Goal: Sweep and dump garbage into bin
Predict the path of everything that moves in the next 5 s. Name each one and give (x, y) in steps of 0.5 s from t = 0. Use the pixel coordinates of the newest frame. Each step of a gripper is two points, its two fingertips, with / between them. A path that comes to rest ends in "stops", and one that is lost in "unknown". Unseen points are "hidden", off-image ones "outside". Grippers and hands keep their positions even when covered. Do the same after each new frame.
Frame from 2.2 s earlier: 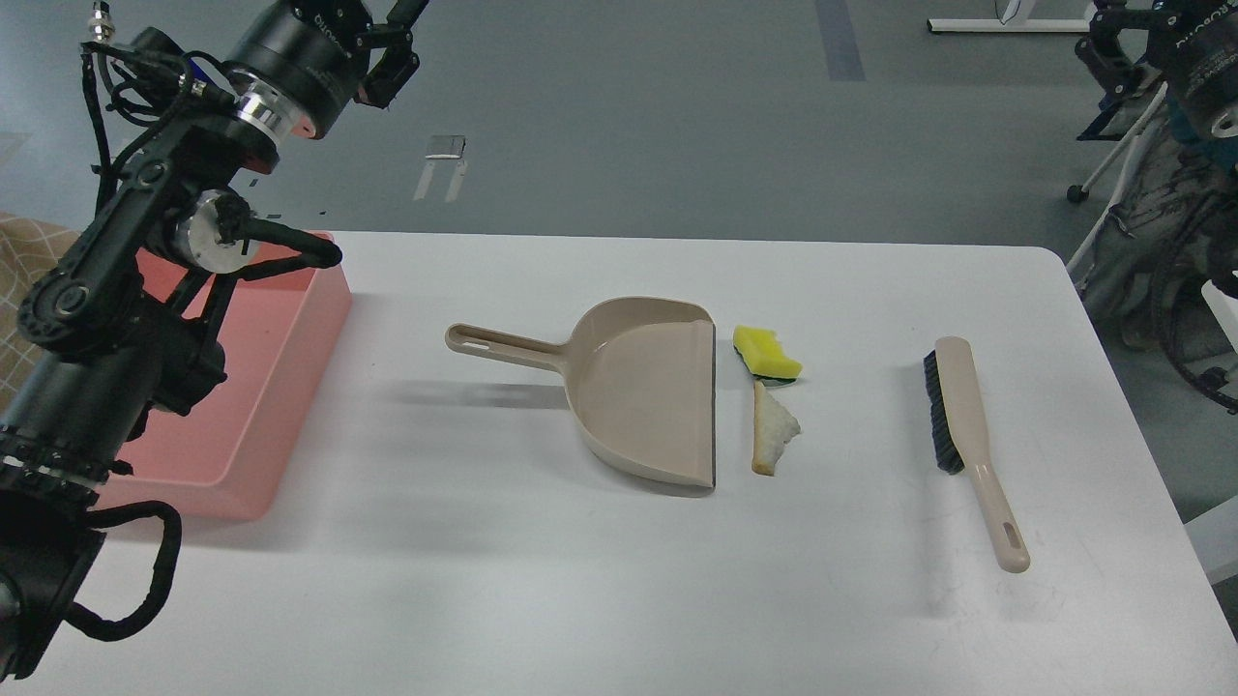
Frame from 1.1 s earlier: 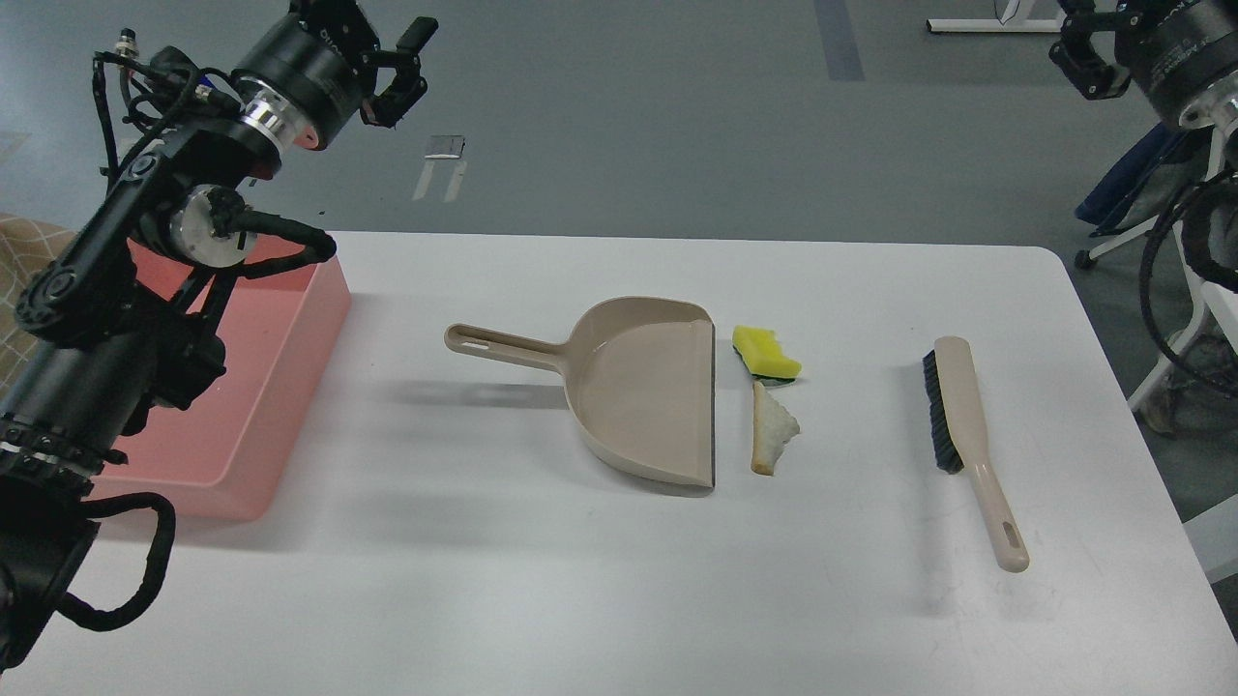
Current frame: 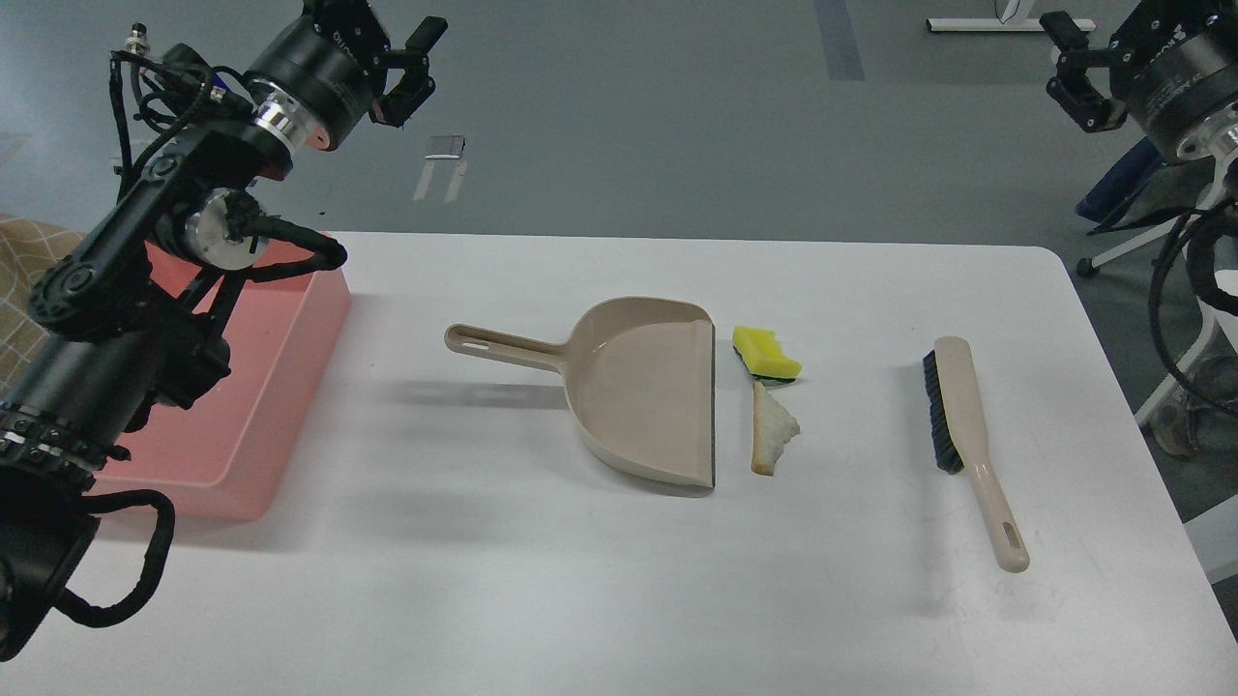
robot's left gripper: outside/(439, 18) outside/(464, 82) (471, 175)/(443, 221) (508, 309)/(465, 332) (512, 339)/(468, 365) (509, 360)/(469, 393) (516, 333)/(479, 369) (518, 331)/(496, 353) (512, 343)/(512, 343) (514, 340)/(514, 340) (500, 317)/(500, 317)
robot's right gripper: outside/(1056, 11) outside/(1067, 51) (1177, 41)/(1100, 138) (1176, 77)/(1104, 169) (1174, 76)/(1101, 168) (1172, 80)/(1099, 171) (1169, 81)/(1097, 172) (1162, 87)/(1090, 178) (1160, 89)/(1089, 179) (1157, 86)/(1086, 178) (1164, 130)/(1133, 219)

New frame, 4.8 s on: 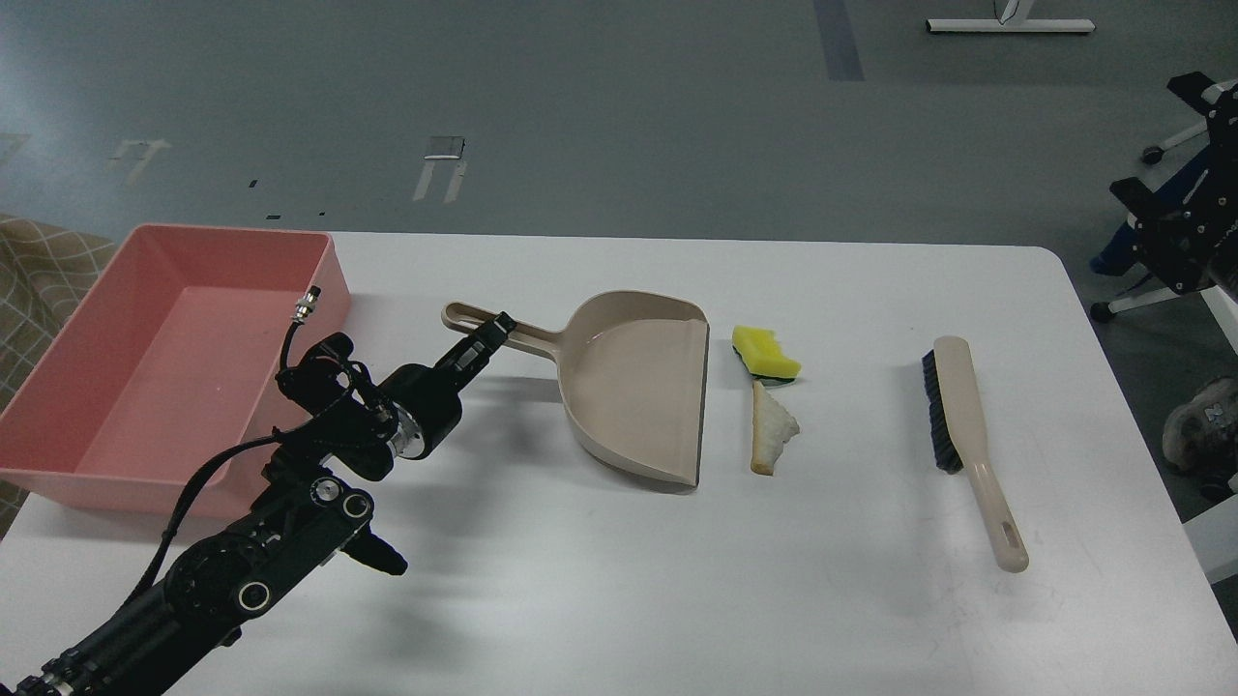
beige dustpan: (619, 377) (613, 369) (621, 371) (628, 373) (634, 375) (634, 375) (634, 375) (634, 375) (634, 374) (636, 375) (644, 381)
beige hand brush: (969, 437) (969, 437) (969, 437) (969, 437) (969, 437) (969, 437) (969, 437) (967, 439) (965, 428) (930, 410) (857, 417)
yellow sponge piece: (766, 354) (766, 354) (766, 354) (766, 354) (766, 354) (766, 354) (766, 354) (766, 354) (766, 354) (759, 353) (741, 353)
robot's left gripper: (503, 329)/(503, 329) (498, 309)/(498, 309) (507, 312)/(507, 312) (515, 315)/(515, 315) (521, 316)/(521, 316) (522, 313)/(522, 313) (522, 313)/(522, 313) (521, 312)/(521, 312) (520, 312)/(520, 312) (522, 310)/(522, 310) (532, 319)/(532, 319)
robot's right gripper: (1182, 84)/(1122, 180) (1169, 286)/(1195, 351) (1091, 423)/(1134, 463) (1029, 473)/(1079, 512) (990, 461)/(1045, 491) (940, 483)/(989, 506) (948, 489)/(979, 503) (969, 507)/(970, 507) (971, 511)/(971, 511) (960, 472)/(960, 472) (885, 495)/(885, 495)

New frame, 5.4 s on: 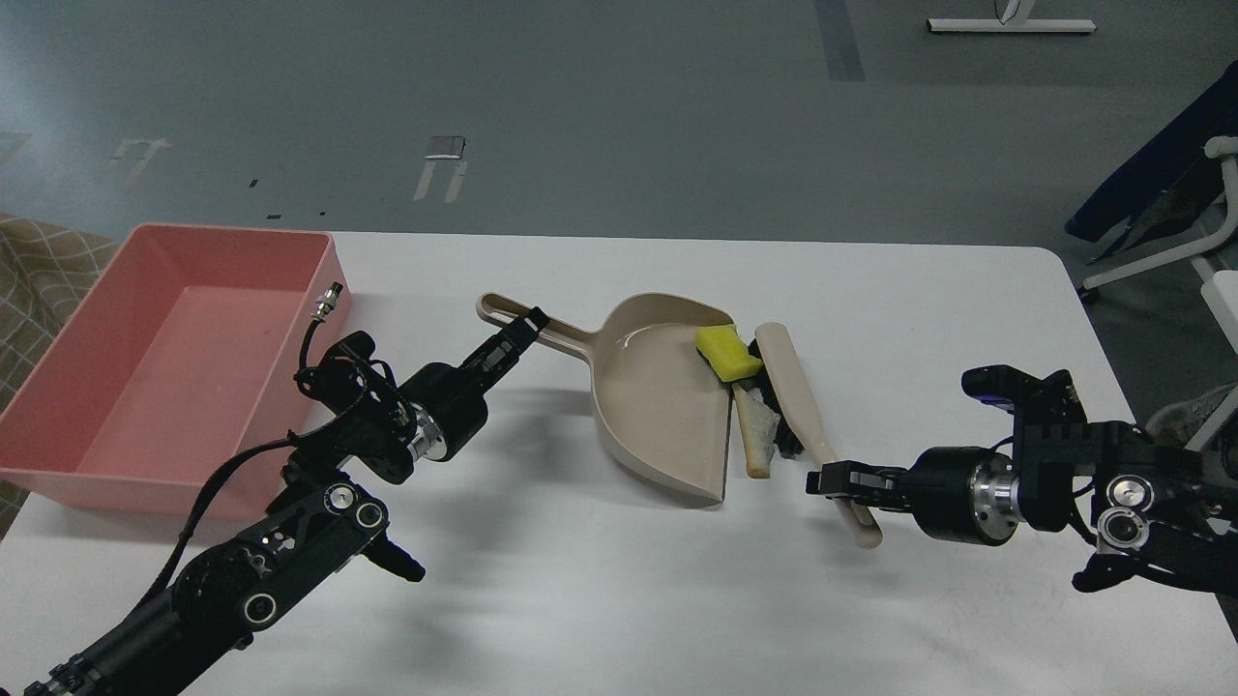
beige dustpan: (650, 385) (649, 388) (646, 386) (613, 359) (524, 287) (435, 215) (314, 205) (211, 222) (168, 255) (146, 265) (117, 266)
beige hand brush: (801, 421) (723, 396) (735, 354) (835, 331) (882, 360) (928, 390) (938, 399) (938, 400) (938, 401) (937, 405) (926, 408)
yellow sponge piece: (727, 352) (651, 369) (644, 371) (632, 346) (542, 273) (453, 201) (332, 192) (219, 208) (178, 239) (163, 248) (161, 257)
triangular bread piece: (756, 431) (710, 432) (691, 428) (662, 399) (576, 322) (490, 246) (373, 232) (269, 246) (227, 284) (203, 302) (188, 309)
robot's left gripper: (538, 324)/(538, 324) (535, 325)/(535, 325) (534, 323)/(534, 323) (524, 307)/(524, 307) (459, 239)/(459, 239) (284, 157)/(284, 157) (150, 184)/(150, 184) outside outside outside outside
robot's right gripper: (820, 490)/(820, 490) (718, 472)/(718, 472) (726, 432)/(726, 432) (906, 396)/(906, 396) (966, 452)/(966, 452) (947, 467)/(947, 467) (945, 471)/(945, 471) (945, 472)/(945, 472) (944, 472)/(944, 472) (945, 476)/(945, 476) (933, 480)/(933, 480)

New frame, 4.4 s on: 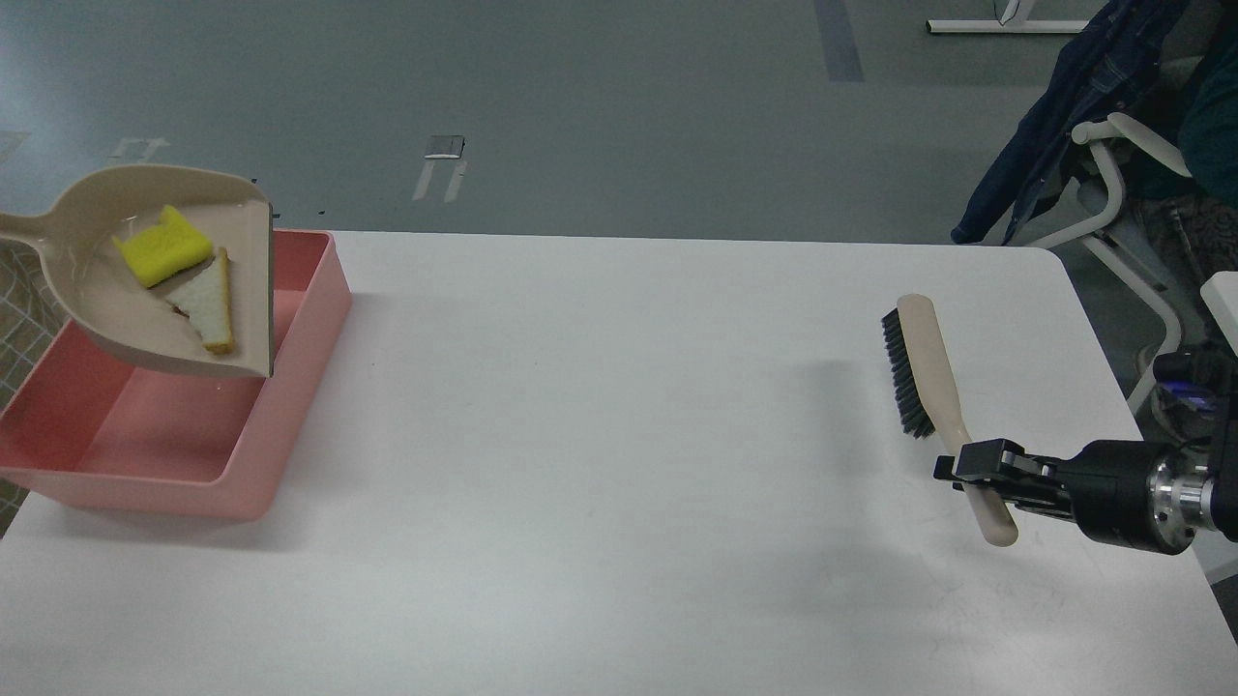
beige dustpan: (149, 265) (120, 265) (91, 272) (74, 262) (127, 176) (262, 125) (502, 239) (621, 326) (625, 357) (622, 373) (621, 384)
beige hand brush: (938, 404) (927, 408) (924, 408) (922, 408) (919, 410) (917, 410) (920, 417) stops
yellow sponge piece: (163, 247) (163, 255) (150, 269) (219, 312) (232, 326) (242, 336) hidden (242, 336) stops
triangular bread piece: (205, 302) (190, 307) (171, 322) (227, 391) (233, 396) (238, 400) (238, 400) hidden (238, 400) stops
robot's left gripper: outside outside outside outside outside (31, 66)/(31, 66) (369, 157)/(369, 157) (500, 264)/(500, 264) (503, 295)/(503, 295) (503, 313)/(503, 313) (506, 306)/(492, 340)
robot's right gripper: (945, 475)/(945, 475) (934, 480)/(934, 480) (931, 479)/(931, 479) (930, 482)/(930, 482) (928, 482)/(928, 482) (924, 483)/(924, 483) (927, 488)/(927, 488) stops

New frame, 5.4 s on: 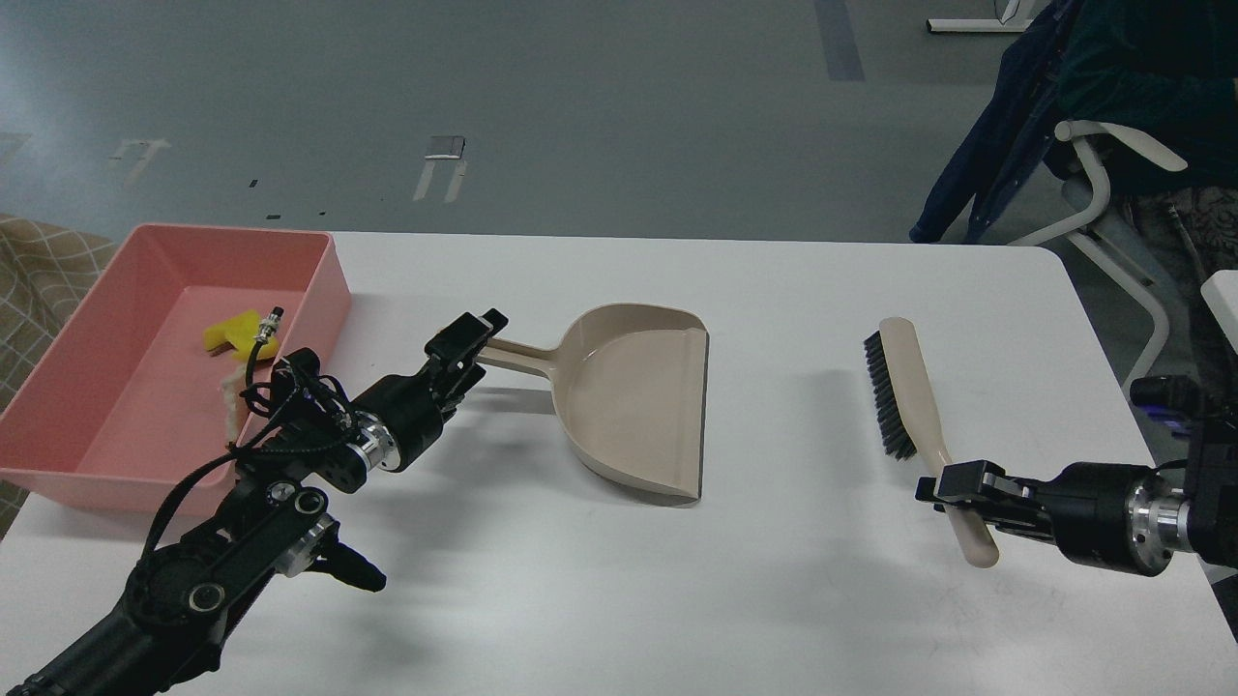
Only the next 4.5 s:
beige hand brush: (921, 425) (922, 429) (929, 440) (941, 452) (948, 456) (949, 459) (961, 460) stops
robot's left gripper: (501, 316)/(481, 366) (479, 365)/(458, 413) (465, 364)/(443, 411) (448, 344)/(426, 390) (444, 343)/(422, 389) (445, 340)/(424, 386) (446, 339)/(425, 385) (449, 335)/(429, 380) (329, 144)/(335, 208) outside
robot's right gripper: (926, 497)/(926, 497) (926, 495)/(926, 495) (930, 518)/(930, 518) (952, 523)/(952, 523) (954, 522)/(962, 526) (950, 516)/(976, 531) (946, 510)/(995, 538) (999, 498)/(1063, 535) (1114, 250)/(1170, 296) outside

